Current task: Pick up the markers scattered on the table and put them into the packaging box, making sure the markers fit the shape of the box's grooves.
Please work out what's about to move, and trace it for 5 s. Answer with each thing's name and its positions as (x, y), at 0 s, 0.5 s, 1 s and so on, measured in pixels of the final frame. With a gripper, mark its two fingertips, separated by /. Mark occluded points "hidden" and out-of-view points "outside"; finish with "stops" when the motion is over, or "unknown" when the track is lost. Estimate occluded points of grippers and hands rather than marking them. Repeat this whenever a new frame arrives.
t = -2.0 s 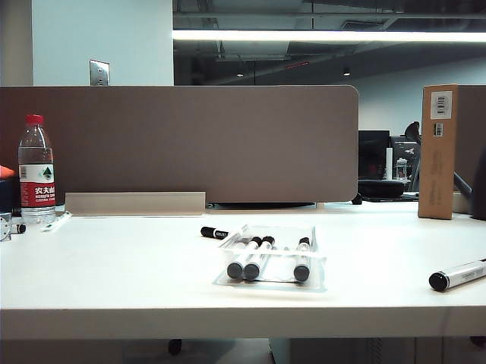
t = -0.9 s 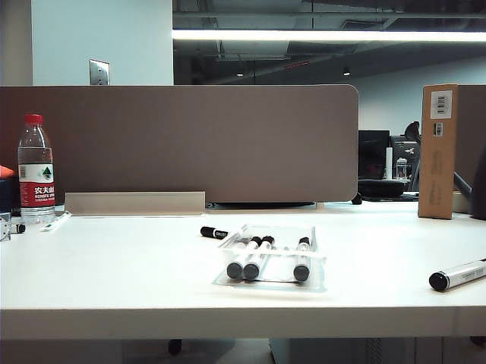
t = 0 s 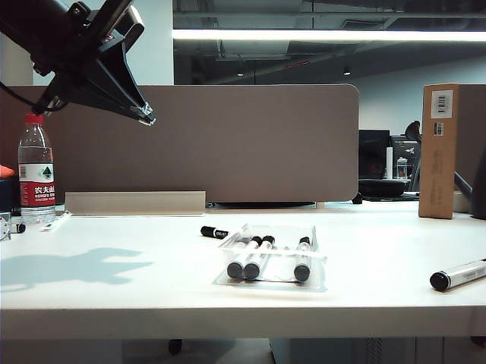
white marker with black cap: (464, 274) (464, 274) (464, 274) (464, 274) (464, 274) (464, 274) (466, 274) (481, 277) (462, 265) (394, 224) (293, 219)
robot's left gripper: (149, 121)/(149, 120) (153, 116)/(153, 115) (153, 116)/(153, 115) (152, 117)/(152, 117) (147, 123)/(148, 123) (174, 70)/(174, 69) (169, 88)/(170, 87) (169, 88)/(170, 87) (168, 92)/(168, 91) (143, 129)/(146, 126) (143, 127)/(143, 127)
robot's right gripper: outside outside (477, 195)/outside (477, 246)/outside (457, 254)/outside (462, 262)/outside (477, 269)/outside (481, 270)/outside (468, 265)/(477, 268) (393, 217)/(400, 221) (276, 209)/(281, 213)

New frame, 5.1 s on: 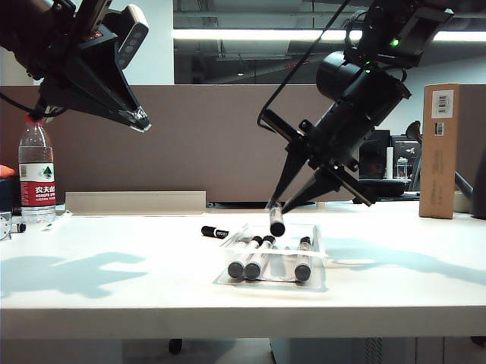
white marker with black cap: (276, 220) (280, 232) (276, 211) (291, 203) (296, 211) (290, 225) (285, 239) (280, 253) (276, 262) stops
robot's left gripper: (143, 127)/(144, 127) (146, 125)/(146, 124) (148, 123)/(148, 123) (148, 122)/(149, 122) (151, 121)/(151, 120) (151, 121)/(151, 120) (151, 120)/(151, 120) (151, 120)/(151, 120) (151, 120)/(151, 120) (146, 126)/(146, 125) (137, 130)/(137, 130)
robot's right gripper: (272, 210)/(277, 214) (274, 225)/(280, 229) (271, 212)/(276, 216) (286, 196)/(292, 200) (290, 211)/(296, 215) (284, 221)/(290, 225) (279, 232)/(285, 235) (275, 229)/(287, 236) (264, 214)/(281, 226) (261, 169)/(276, 176) (240, 205)/(256, 209)

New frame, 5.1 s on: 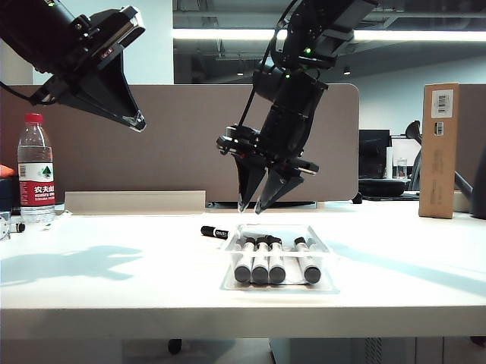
white marker with black cap: (238, 236) (238, 236) (238, 236) (241, 235) (244, 233) (250, 204) (256, 162) (253, 138) (266, 146) (267, 174) (260, 212)
robot's left gripper: (139, 127)/(140, 127) (141, 124)/(142, 124) (142, 123)/(143, 123) (142, 123)/(143, 123) (142, 124)/(142, 123) (153, 116)/(153, 116) (153, 116)/(153, 116) (156, 114)/(156, 113) (156, 114)/(156, 113) (155, 115)/(156, 114) (159, 111)/(160, 111)
robot's right gripper: (239, 208)/(255, 211) (232, 220)/(256, 224) (235, 236)/(256, 238) (246, 240)/(260, 239) (250, 240)/(254, 240) (251, 190)/(255, 191) (254, 171)/(259, 173) (259, 122)/(265, 124) (268, 148)/(274, 150) (277, 180)/(284, 183) (258, 209)/(265, 213)

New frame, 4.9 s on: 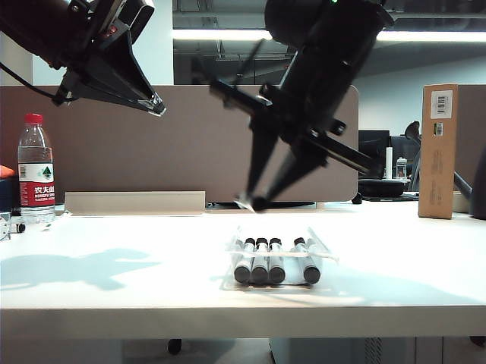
white marker with black cap: (252, 203) (277, 224) (290, 224) (293, 231) (290, 250) (292, 262) stops
robot's left gripper: (159, 111)/(160, 111) (159, 111)/(160, 111) (159, 111)/(160, 111) (159, 111)/(159, 111) (159, 111)/(159, 111) (159, 112)/(159, 111) (140, 97)/(140, 96) outside outside outside outside
robot's right gripper: (249, 199)/(257, 203) (270, 218)/(277, 222) (285, 222)/(293, 226) (290, 234)/(298, 237) (284, 223)/(303, 233) (285, 184)/(287, 185) (327, 48)/(329, 49) outside outside stops

